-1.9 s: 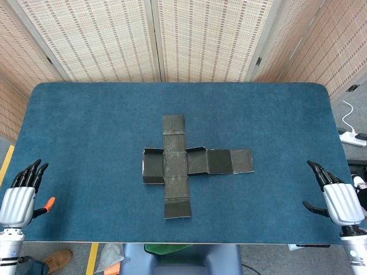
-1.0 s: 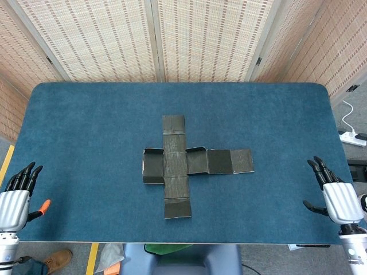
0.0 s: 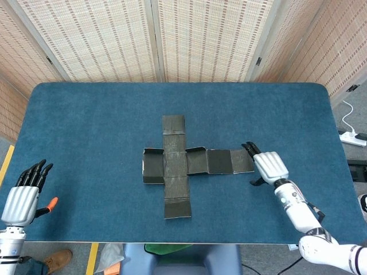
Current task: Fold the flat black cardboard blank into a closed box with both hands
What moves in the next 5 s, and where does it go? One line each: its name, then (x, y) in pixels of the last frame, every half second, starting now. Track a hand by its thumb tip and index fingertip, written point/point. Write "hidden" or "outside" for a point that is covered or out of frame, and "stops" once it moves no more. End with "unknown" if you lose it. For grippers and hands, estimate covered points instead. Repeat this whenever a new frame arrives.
black cardboard box: (186, 164) (186, 164) (186, 164) (184, 166) (182, 172) (180, 177) (178, 178) (178, 181) (177, 186) (175, 187) (172, 187)
left robot hand: (57, 198)/(53, 164) (56, 199)/(52, 166) (56, 200)/(52, 166) (61, 197)/(58, 164) (85, 190)/(88, 157) (112, 184)/(117, 152) (131, 185)/(136, 151) (145, 189)/(150, 152) (153, 199)/(161, 162) (156, 204)/(162, 168) (159, 206)/(160, 180)
right robot hand: (250, 182)/(242, 144) (222, 178)/(216, 146) (220, 179)/(212, 148) (217, 175)/(209, 148) (213, 175)/(204, 148) (210, 178)/(200, 151) (207, 180)/(197, 152) (200, 179)/(189, 154) (187, 181)/(174, 162) (178, 180)/(164, 166) (170, 179)/(156, 168)

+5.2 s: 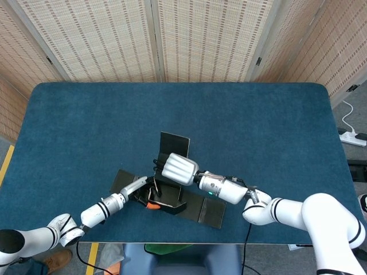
black cardboard box: (170, 187) (166, 183) (153, 165) (136, 146) (142, 148) (145, 151) (148, 154) (149, 156) (157, 166) (160, 174) (159, 178)
left robot hand: (160, 207)/(158, 186) (156, 203)/(154, 186) (143, 188)/(138, 174) (127, 169)/(119, 158) (135, 175)/(126, 163) (140, 182)/(132, 167) (146, 187)/(138, 169) (146, 189)/(139, 170) (152, 199)/(147, 177) (155, 205)/(152, 183) (157, 209)/(154, 187)
right robot hand: (167, 178)/(154, 168) (174, 179)/(154, 162) (198, 174)/(182, 148) (227, 167)/(224, 131) (198, 167)/(192, 125) (178, 166)/(165, 125) (169, 173)/(149, 142) (164, 180)/(144, 162) (165, 190)/(153, 179) (170, 196)/(158, 187) (174, 201)/(163, 193)

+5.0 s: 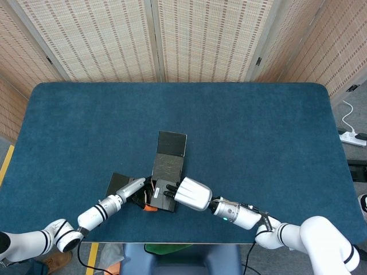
black cardboard box: (159, 178) (160, 178) (160, 179) (161, 179) (163, 181) (164, 182) (164, 181) (164, 181) (164, 181) (163, 180) (167, 178)
left robot hand: (157, 209)/(154, 187) (157, 211)/(155, 188) (158, 212)/(156, 189) (158, 213)/(157, 190) (159, 215)/(158, 191) (160, 216)/(159, 192) (161, 215)/(159, 191) (162, 213)/(159, 190) (161, 213)/(157, 190) (160, 212)/(157, 188) (160, 211)/(161, 181)
right robot hand: (174, 201)/(163, 193) (173, 203)/(163, 196) (173, 204)/(162, 199) (174, 206)/(163, 200) (176, 207)/(165, 202) (176, 209)/(165, 202) (176, 209)/(166, 204) (177, 209)/(168, 205) (177, 208)/(169, 205) (177, 208)/(169, 204) (181, 206)/(169, 201)

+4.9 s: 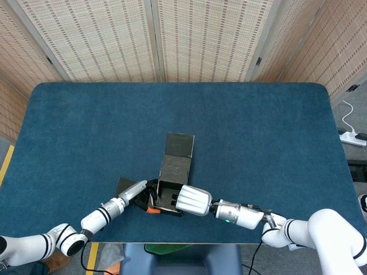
black cardboard box: (166, 179) (171, 176) (171, 176) (171, 176) (168, 176) (164, 172) (165, 156) (169, 140) (171, 143) (171, 151) (169, 156)
left robot hand: (160, 211)/(159, 183) (160, 209)/(164, 172) (154, 205)/(157, 166) (149, 201)/(151, 161) (147, 199)/(148, 160) (146, 199)/(146, 159) (142, 196)/(140, 161) (142, 198)/(141, 169) (144, 195)/(150, 168) (143, 180)/(151, 157) (147, 178)/(156, 158)
right robot hand: (179, 207)/(171, 203) (191, 204)/(167, 189) (210, 204)/(191, 174) (201, 217)/(202, 179) (180, 215)/(188, 178) (174, 207)/(185, 173) (171, 189)/(184, 160) (174, 172)/(189, 144) (178, 177)/(192, 148) (176, 188)/(188, 157) (174, 195)/(184, 162)

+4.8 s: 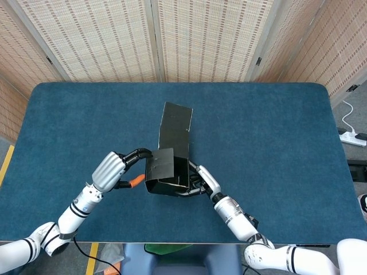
black cardboard box: (170, 155) (168, 158) (167, 160) (165, 163) (163, 166) (164, 165) (163, 160) stops
left robot hand: (144, 175)/(153, 154) (151, 182)/(161, 163) (152, 189)/(163, 174) (152, 193)/(162, 180) (151, 197)/(161, 185) (151, 197)/(160, 184) (148, 191)/(162, 175) (142, 187)/(156, 164) (138, 190)/(145, 157) (136, 196)/(140, 159) (144, 199)/(147, 164)
right robot hand: (175, 193)/(186, 160) (173, 197)/(182, 164) (173, 198)/(181, 166) (172, 201)/(180, 168) (172, 203)/(178, 170) (172, 202)/(178, 170) (169, 198)/(177, 166) (167, 200)/(174, 167) (174, 205)/(179, 167) (184, 201)/(186, 159) (191, 194)/(194, 148)

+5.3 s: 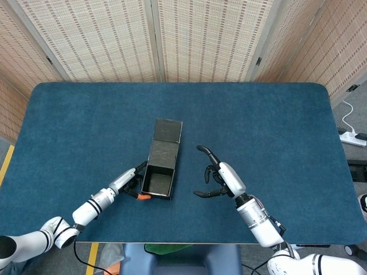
black cardboard box: (162, 160) (162, 160) (161, 159) (161, 172) (156, 190) (155, 192) (152, 193) (155, 192) (163, 183) (165, 177) (165, 175)
left robot hand: (151, 197)/(150, 163) (154, 196)/(151, 166) (153, 196)/(148, 165) (152, 202)/(153, 168) (147, 201)/(154, 168) (145, 202)/(149, 168) (131, 200)/(136, 163) (113, 191)/(118, 156) (111, 189)/(116, 154) stops
right robot hand: (193, 192)/(197, 147) (201, 188)/(205, 153) (190, 171)/(196, 144) (162, 164)/(163, 137) (150, 181)/(147, 157) (156, 196)/(152, 169) (158, 201)/(150, 172) (160, 203)/(147, 174) (168, 198)/(153, 173) (173, 193)/(159, 172) (174, 191)/(160, 173)

